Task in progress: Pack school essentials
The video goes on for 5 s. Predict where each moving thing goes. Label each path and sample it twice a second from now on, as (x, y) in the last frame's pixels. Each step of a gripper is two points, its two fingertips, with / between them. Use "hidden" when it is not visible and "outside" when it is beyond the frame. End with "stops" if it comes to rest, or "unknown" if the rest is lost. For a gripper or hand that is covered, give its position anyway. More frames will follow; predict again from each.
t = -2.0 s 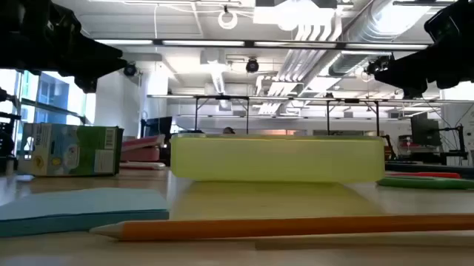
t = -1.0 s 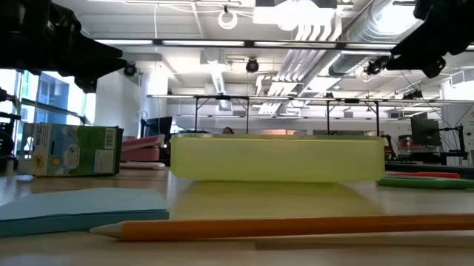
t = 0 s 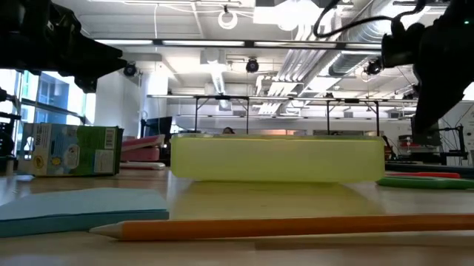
green-handled scissors: (447, 183) (447, 183) (447, 183) (447, 183) (445, 183) (449, 183) (448, 176) (447, 168) (430, 145) (350, 70) (280, 70)
robot's right gripper: (417, 130)/(417, 134) (406, 155)/(406, 157) (406, 175)/(403, 173) (405, 183)/(403, 180) (406, 183)/(403, 180) (407, 185)/(405, 181) (406, 184)/(406, 182) (404, 182)/(403, 181) (389, 144)/(389, 145) (306, 29)/(306, 32) (256, 60)/(254, 63)

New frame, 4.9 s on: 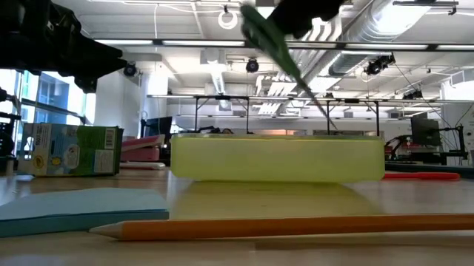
green-handled scissors: (282, 58) (273, 120) (281, 163) (270, 172) (258, 181) stops
translucent yellow-green pencil box: (278, 158) (278, 158) (284, 158) (283, 164) (282, 170) stops
robot's left gripper: (125, 53)/(122, 44) (125, 53)/(122, 44) (125, 53)/(122, 44) (126, 54)/(121, 44) (129, 65)/(121, 45) (134, 43)/(127, 22) (161, 34)/(161, 16) (171, 35)/(167, 10) (186, 4)/outside (183, 9)/outside outside
robot's right gripper: (260, 36)/(258, 40) (247, 102)/(246, 104) (247, 107)/(245, 111) (260, 78)/(258, 83) (306, 26)/(305, 33) (330, 54)/(330, 56) (337, 68)/(338, 68) (356, 46)/(357, 49) (365, 70)/(365, 74) (372, 71)/(371, 75) (375, 91)/(374, 94)

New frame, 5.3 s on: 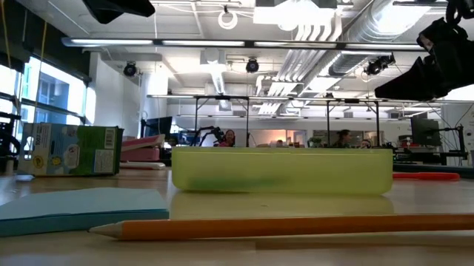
robot's left gripper: outside outside outside (164, 43)/(164, 10) (144, 61)/(150, 31) (127, 77)/(125, 41) (100, 91)/(79, 49) (90, 121)/(52, 93) (98, 143)/(52, 126) (100, 160)/(51, 162) (95, 172)/(36, 188)

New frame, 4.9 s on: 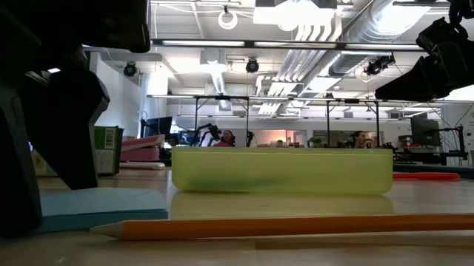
blue sticky note pad: (80, 211) (81, 206) (83, 198) (88, 169) (130, 103) (191, 76) (251, 85) (310, 94) (322, 120) (287, 181) (287, 184)
robot's left gripper: (95, 172)/(37, 187) (93, 191)/(33, 223) (87, 194)/(37, 219) (94, 159)/(50, 177) (136, 102)/(104, 101) (222, 82)/(203, 89) (264, 93)/(255, 85) (299, 99)/(294, 88) (307, 121)/(306, 111) (306, 127)/(308, 116) (289, 95)/(284, 73)

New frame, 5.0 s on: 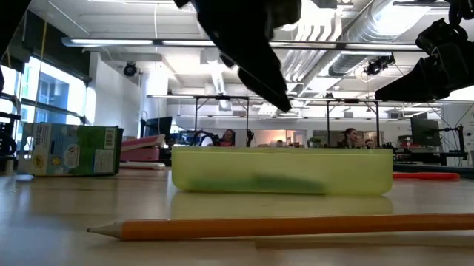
robot's left gripper: (289, 95)/(284, 73) (232, 65)/(216, 33) (168, 42)/(142, 6) (157, 27)/outside (160, 27)/outside (166, 14)/outside stops
robot's right gripper: (375, 95)/(374, 97) (375, 97)/(374, 99) (375, 98)/(374, 100) (375, 98)/(374, 100) (375, 98)/(374, 100) (371, 81)/(370, 88) (375, 23)/(368, 36) (390, 59)/(380, 71) (454, 67)/(426, 78) outside outside

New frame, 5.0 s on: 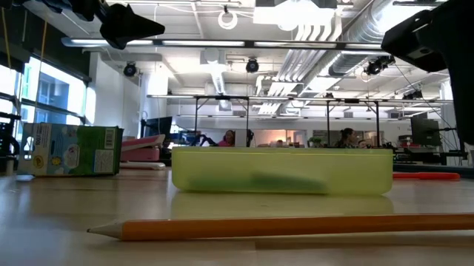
orange wooden pencil: (298, 227) (298, 227) (300, 225) (292, 188) (281, 42) (267, 101) (270, 137) (270, 148) (269, 159) (268, 170) (268, 170)
robot's left gripper: (165, 16)/outside (165, 16)/outside (165, 16)/outside (165, 17)/outside (165, 17)/outside (164, 17)/outside (164, 18)/outside (164, 18)/outside (163, 22)/outside (171, 28)/(167, 1) (181, 45)/(188, 27)
robot's right gripper: outside outside/(454, 212) outside outside (375, 58)/(373, 59) (333, 105)/(331, 104) (339, 130)/(337, 129) (336, 142)/(333, 141) (339, 141)/(328, 135) (334, 91)/(328, 87) (334, 44)/(332, 44)

